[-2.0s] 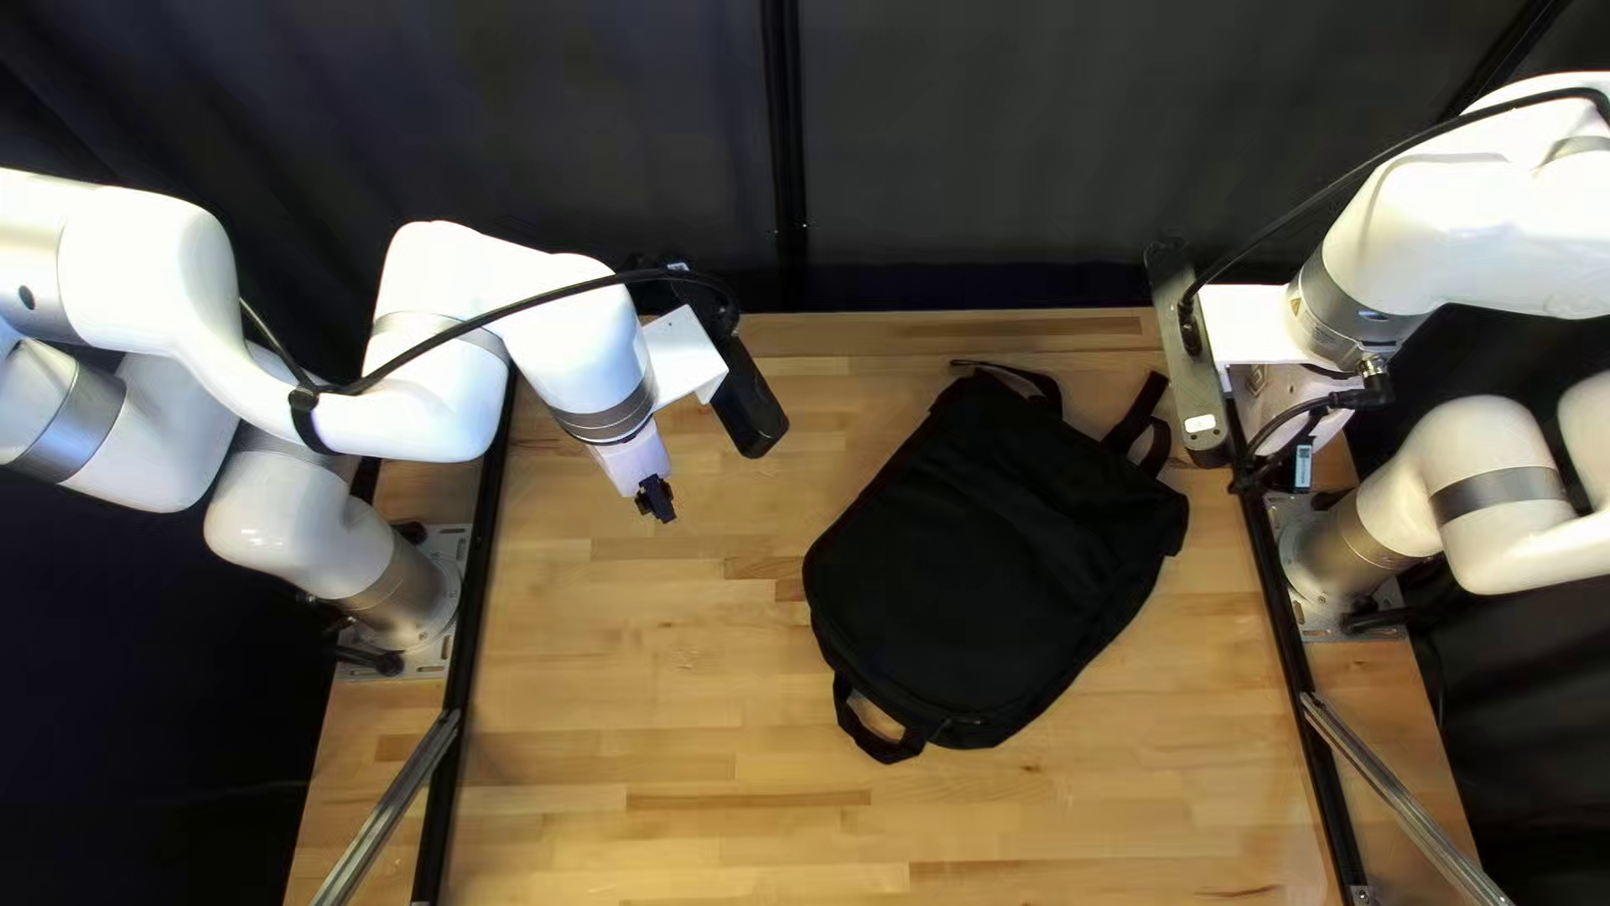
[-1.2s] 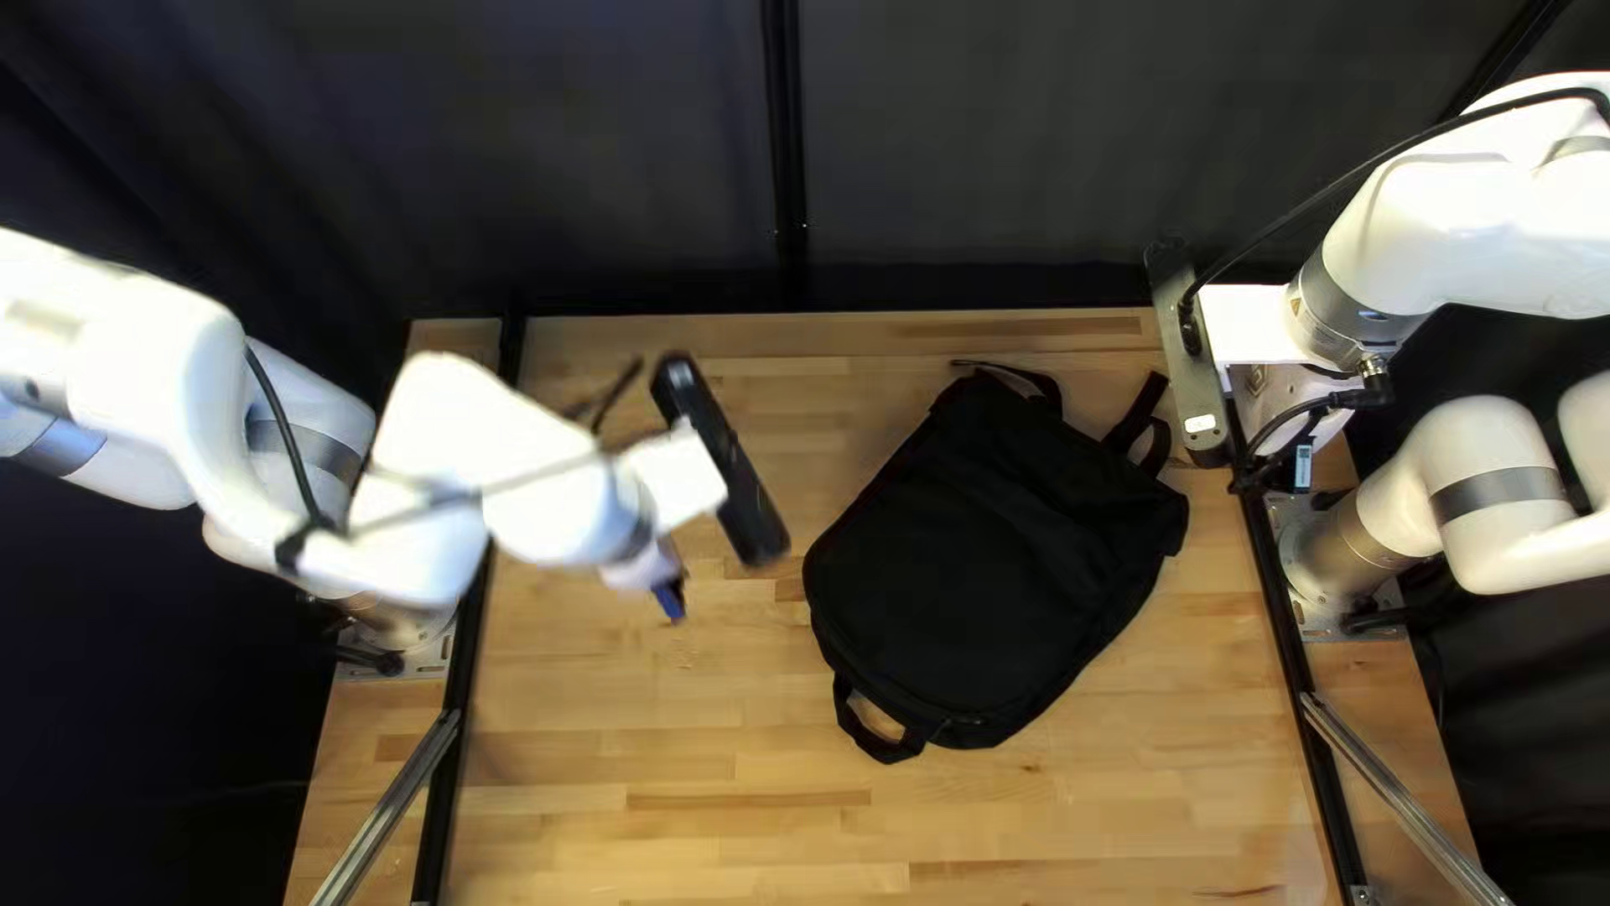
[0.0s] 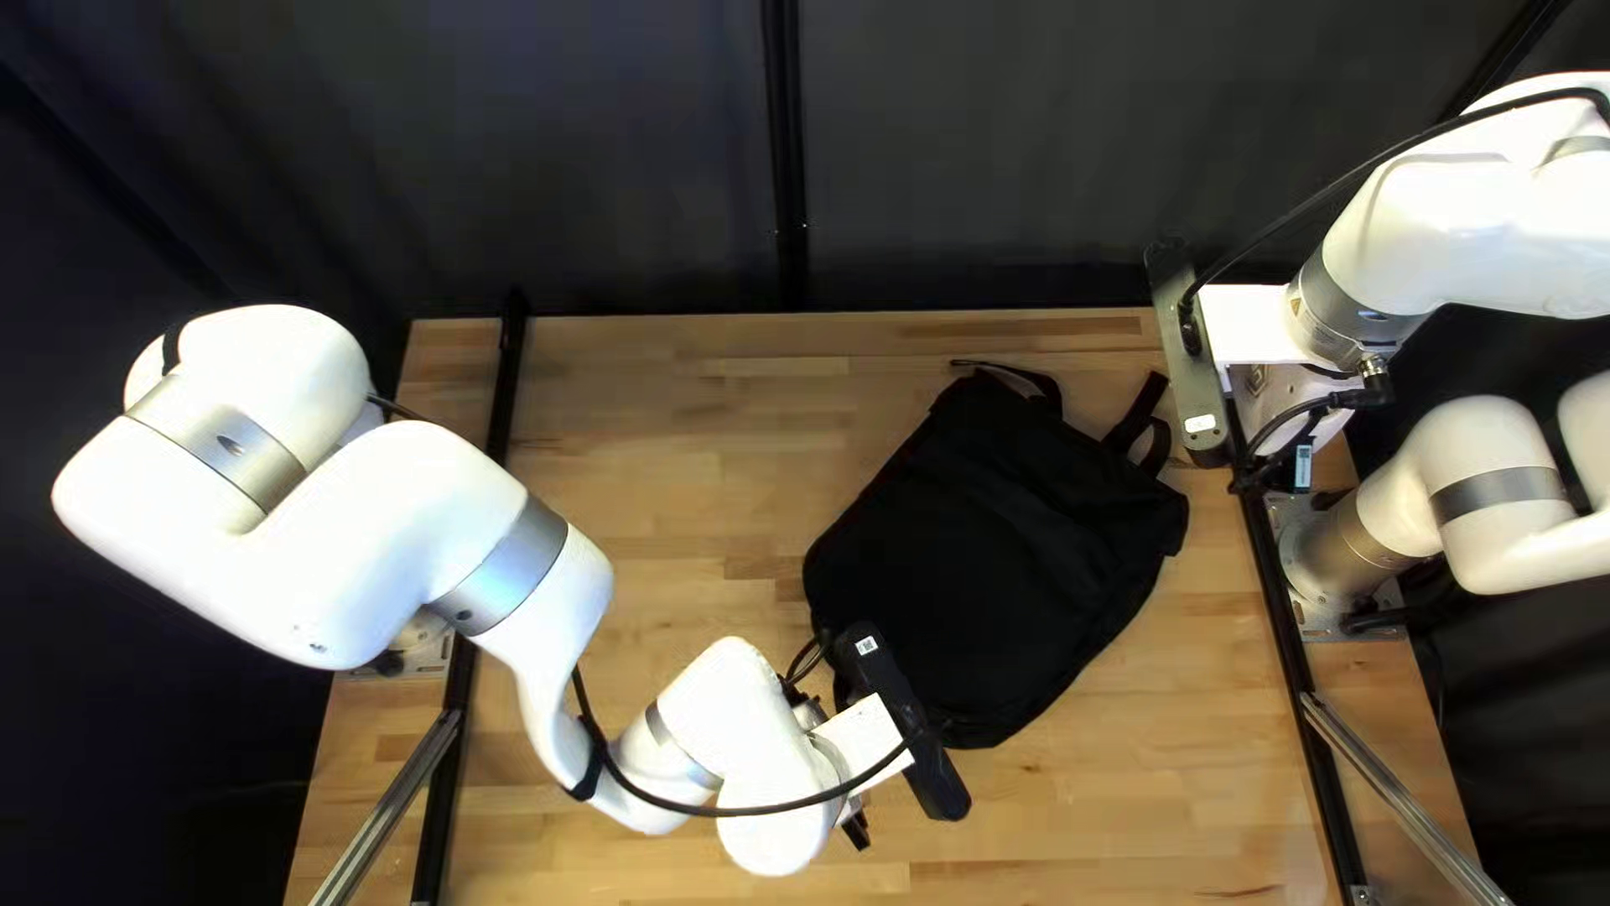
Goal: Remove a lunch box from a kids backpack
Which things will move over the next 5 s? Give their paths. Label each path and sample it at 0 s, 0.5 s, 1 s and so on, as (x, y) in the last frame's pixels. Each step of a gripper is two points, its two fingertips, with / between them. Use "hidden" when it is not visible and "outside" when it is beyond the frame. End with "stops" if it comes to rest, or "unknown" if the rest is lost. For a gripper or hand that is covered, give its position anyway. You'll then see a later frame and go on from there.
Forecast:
robot's left gripper: (805, 704)/(848, 785) (833, 729)/(881, 808) (882, 727)/(941, 797) (903, 713)/(976, 763) (908, 739)/(983, 789) (888, 730)/(953, 794) (894, 741)/(960, 807) (912, 739)/(975, 806) (908, 730)/(973, 793) (925, 731)/(970, 774) (947, 749)/(947, 749)

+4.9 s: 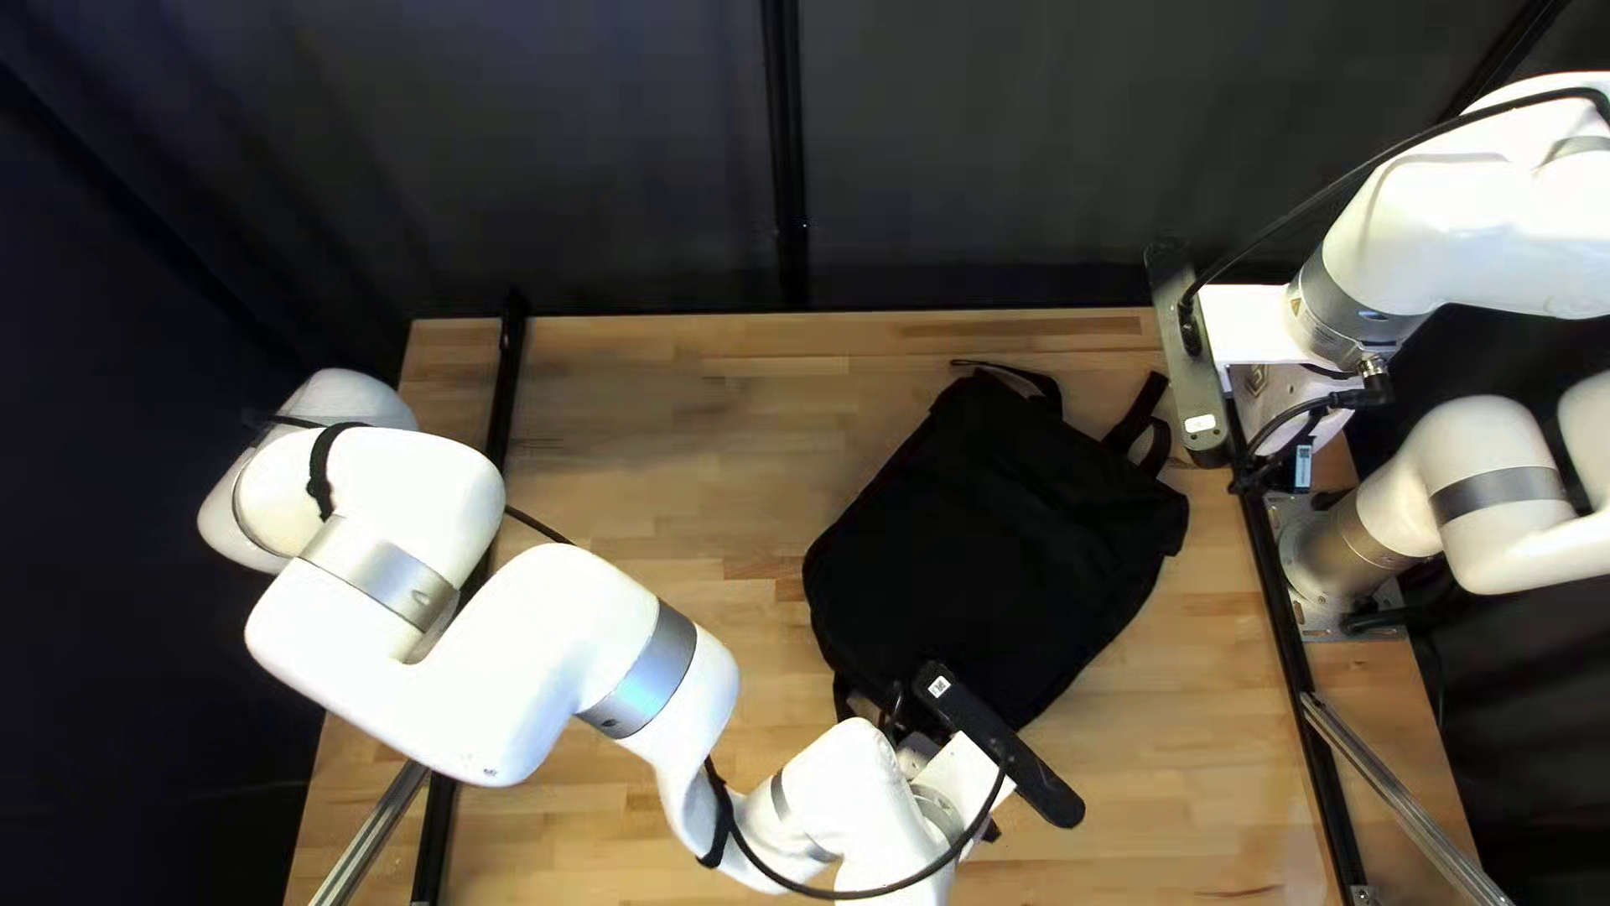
robot's left gripper: (947, 749)/(947, 749) (939, 749)/(939, 749) (890, 728)/(956, 791) (912, 722)/(982, 778) (924, 727)/(982, 762) (951, 742)/(951, 742) (919, 735)/(919, 735) (905, 735)/(905, 735) (913, 741)/(913, 741) stops
robot's right gripper: (1245, 482)/(1220, 391) (1245, 482)/(1220, 391) (1245, 482)/(1220, 391) (1245, 482)/(1220, 391) (1245, 482)/(1220, 391) (1245, 482)/(1220, 391) (1245, 482)/(1220, 391) (1245, 482)/(1220, 391) (1245, 482)/(1220, 391) (1166, 514)/(1152, 429) (1119, 593)/(1129, 510)

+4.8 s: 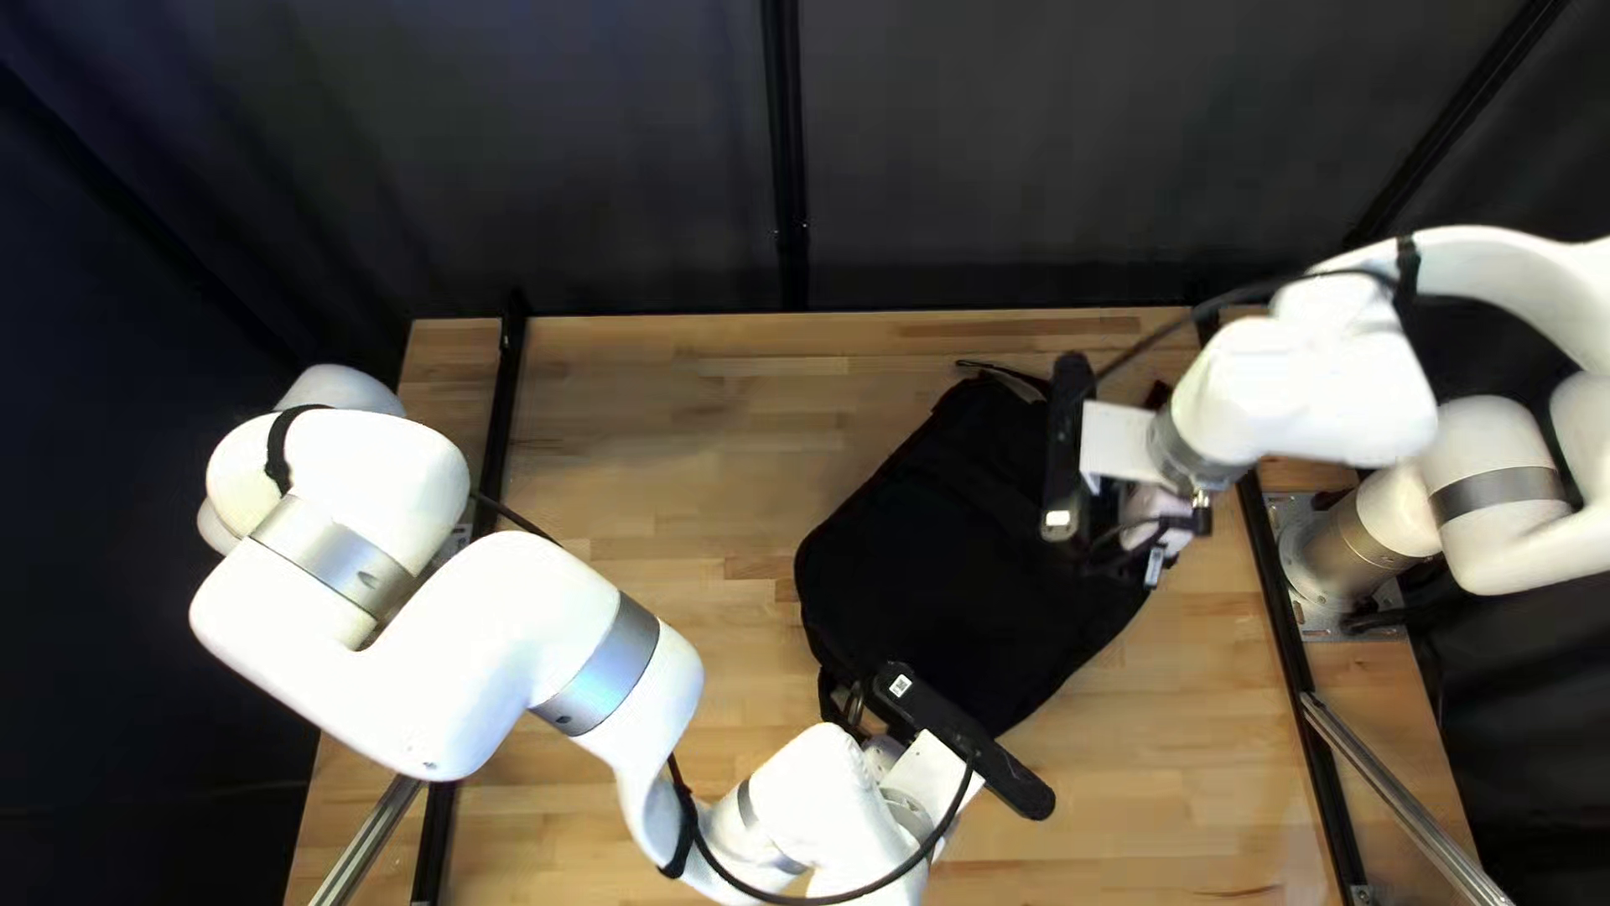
robot's right gripper: (1122, 564)/(1123, 482) (1106, 612)/(1120, 532) (1129, 639)/(1118, 552) (1138, 658)/(1118, 570) (1132, 709)/(1091, 627) (1115, 694)/(1075, 621) (1089, 675)/(1063, 624) (1055, 649)/(1055, 649) (1099, 687)/(1061, 615) (1056, 643)/(1051, 632) (1043, 636)/(1043, 636)

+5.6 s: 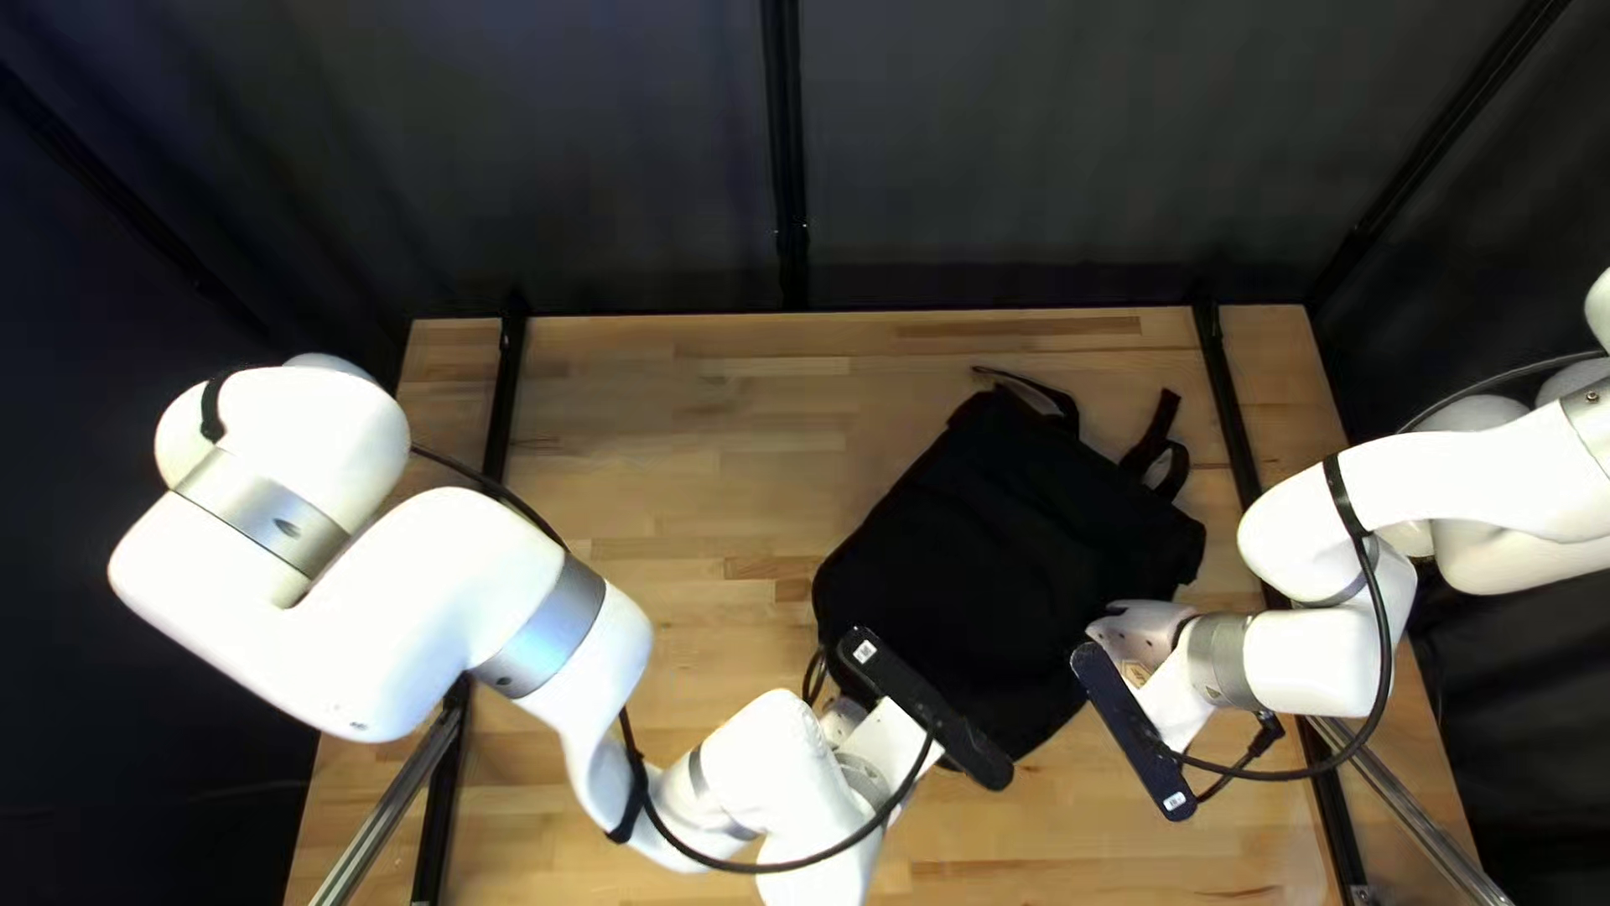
robot's left gripper: (875, 711)/(875, 711) (851, 688)/(882, 715) (878, 749)/(948, 809) (897, 723)/(968, 778) (872, 714)/(943, 766) (906, 732)/(906, 732) (882, 726)/(882, 726) (863, 695)/(863, 695) (838, 649)/(838, 649) (811, 616)/(811, 616) (792, 586)/(792, 586)
robot's right gripper: (1063, 651)/(1063, 651) (1067, 648)/(1067, 648) (1060, 641)/(1060, 641) (1053, 641)/(1053, 641) (1048, 641)/(1048, 641) (1045, 640)/(1045, 640) (1076, 634)/(1076, 634) stops

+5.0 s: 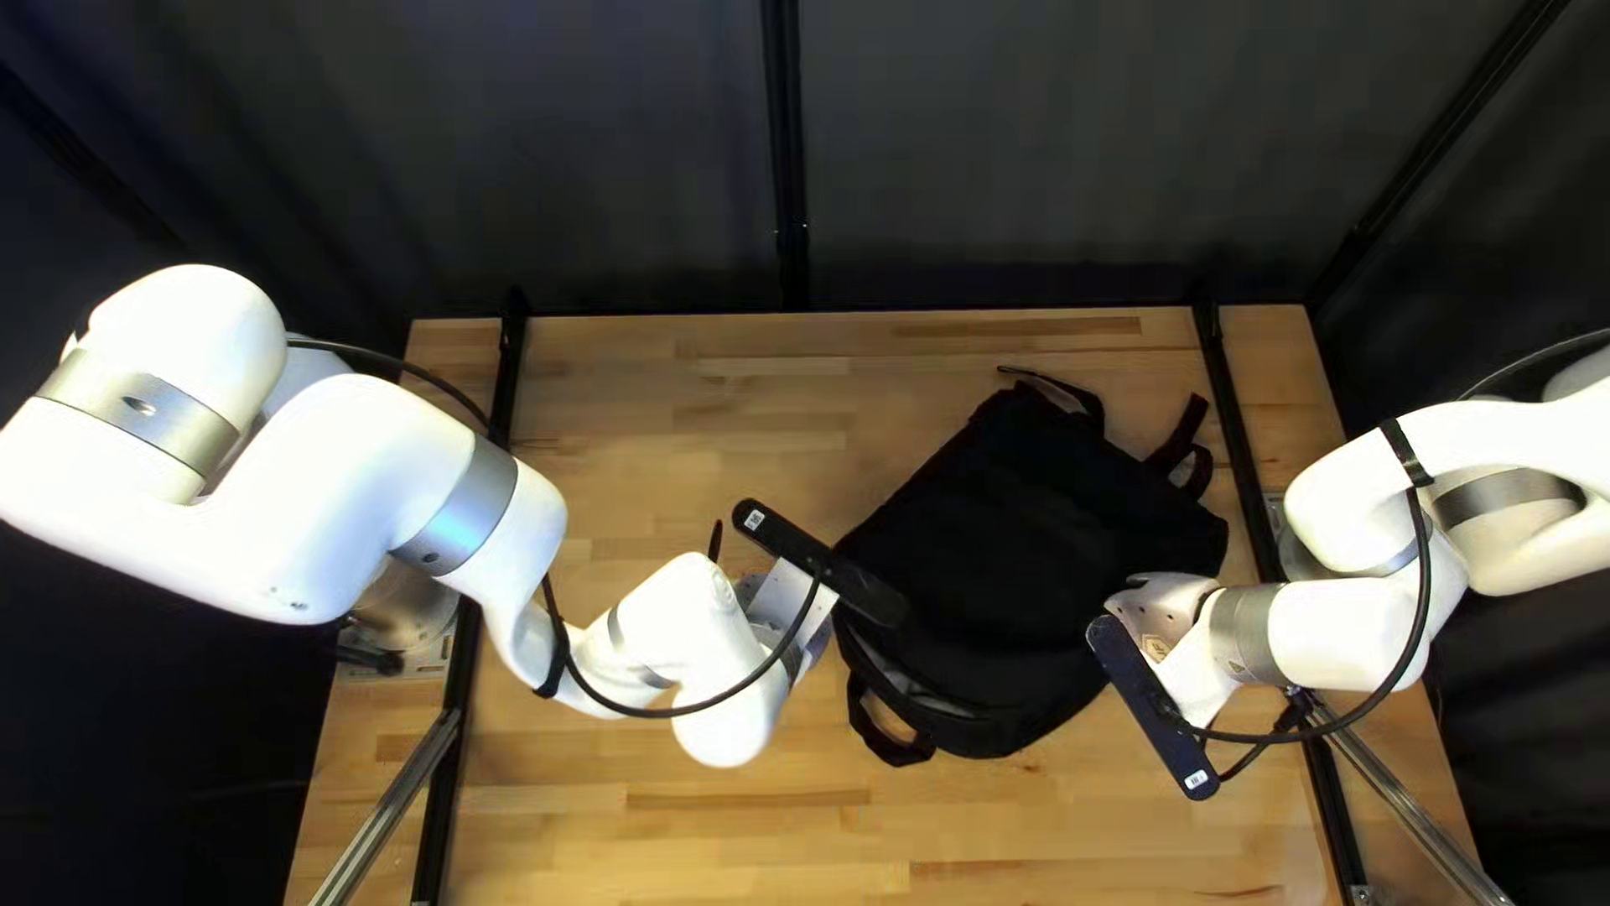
black backpack: (1019, 571) (1017, 567) (1016, 561) (1018, 552) (1021, 549) (1021, 549) (1011, 553) (993, 563) (977, 577) (967, 585) (966, 589)
robot's left gripper: (791, 583)/(791, 583) (784, 547)/(784, 547) (789, 506)/(789, 506) (805, 467)/(805, 467) (809, 461)/(809, 461) (801, 474)/(801, 474) (772, 506)/(772, 506) (755, 578)/(755, 578) (742, 648)/(742, 648) (740, 672)/(740, 672) (739, 664)/(739, 664)
robot's right gripper: (1082, 624)/(1082, 624) (1079, 619)/(1079, 619) (1076, 616)/(1076, 616) (1068, 620)/(1068, 620) (1098, 655)/(1046, 589) (1081, 694)/(1038, 614) (1009, 733)/(977, 650) (983, 753)/(951, 669) (961, 791)/(928, 708) (940, 758)/(930, 728) (933, 746)/(933, 746)

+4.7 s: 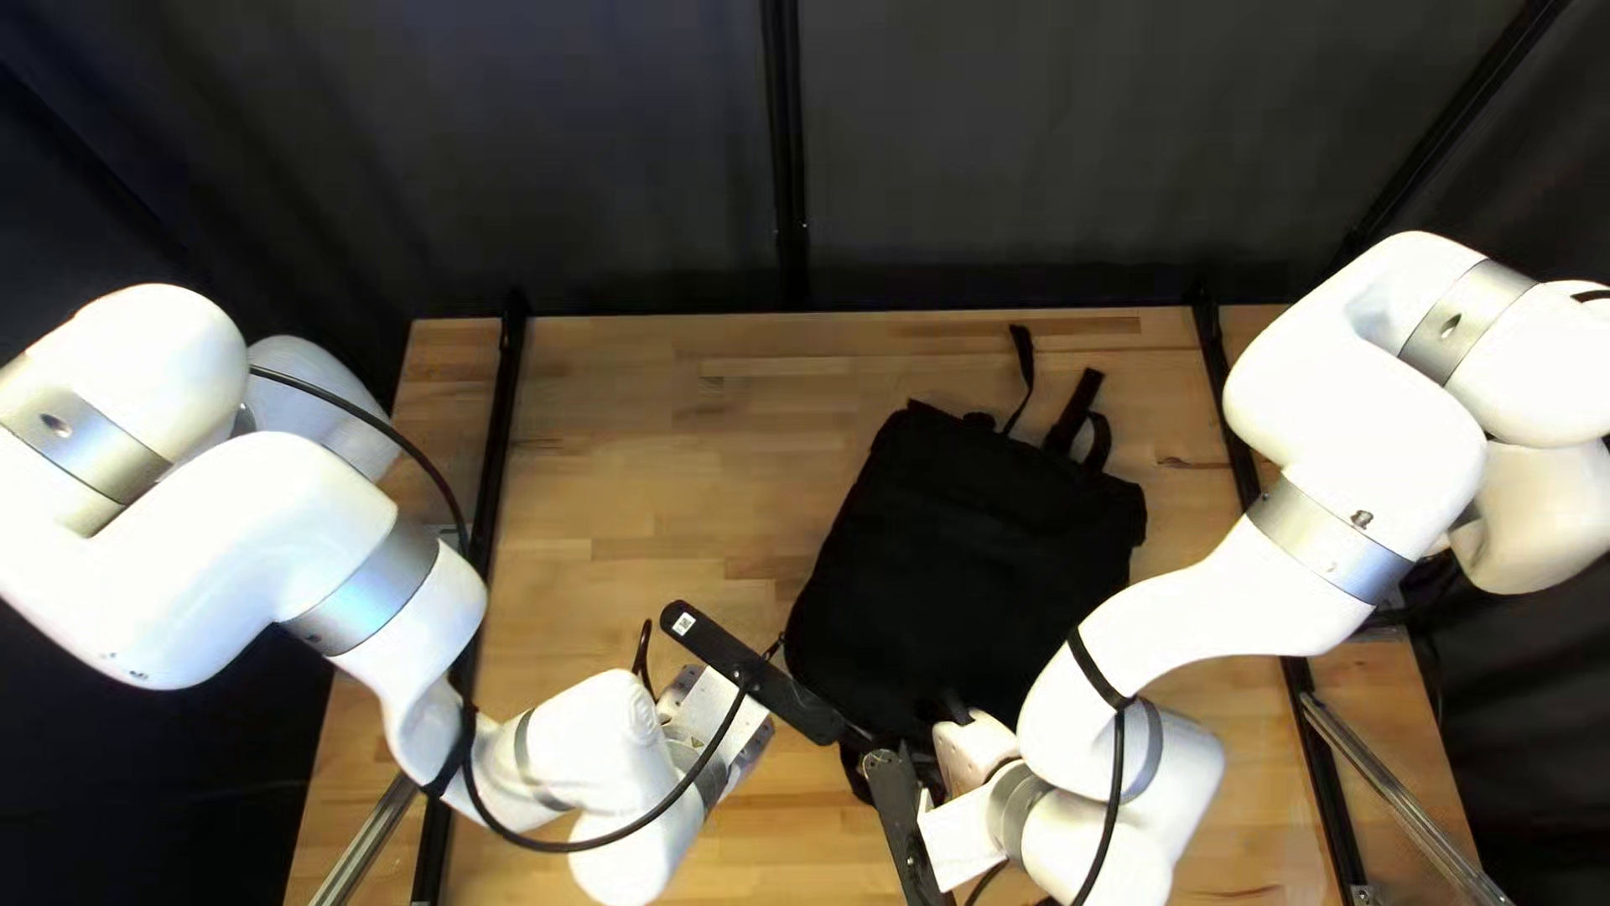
black backpack: (966, 586) (966, 591) (966, 599) (983, 597) (996, 594) (1002, 594) (1005, 594) (1014, 596) stops
robot's left gripper: (741, 673)/(741, 673) (738, 635)/(738, 635) (755, 562)/(755, 562) (789, 528)/(789, 528) (805, 502)/(805, 502) (815, 488)/(815, 488) (837, 493)/(837, 493) (846, 477)/(846, 477) (821, 451)/(884, 499) (753, 482)/(818, 534) (710, 578)/(776, 633)
robot's right gripper: (932, 742)/(932, 742) (935, 755)/(935, 755) (944, 770)/(944, 770) (949, 772)/(949, 772) (955, 774)/(955, 774) (959, 773)/(959, 773) (958, 773)/(958, 773) (956, 779)/(956, 779) (954, 779)/(954, 779) (962, 765)/(962, 765) (1007, 769)/(962, 693)

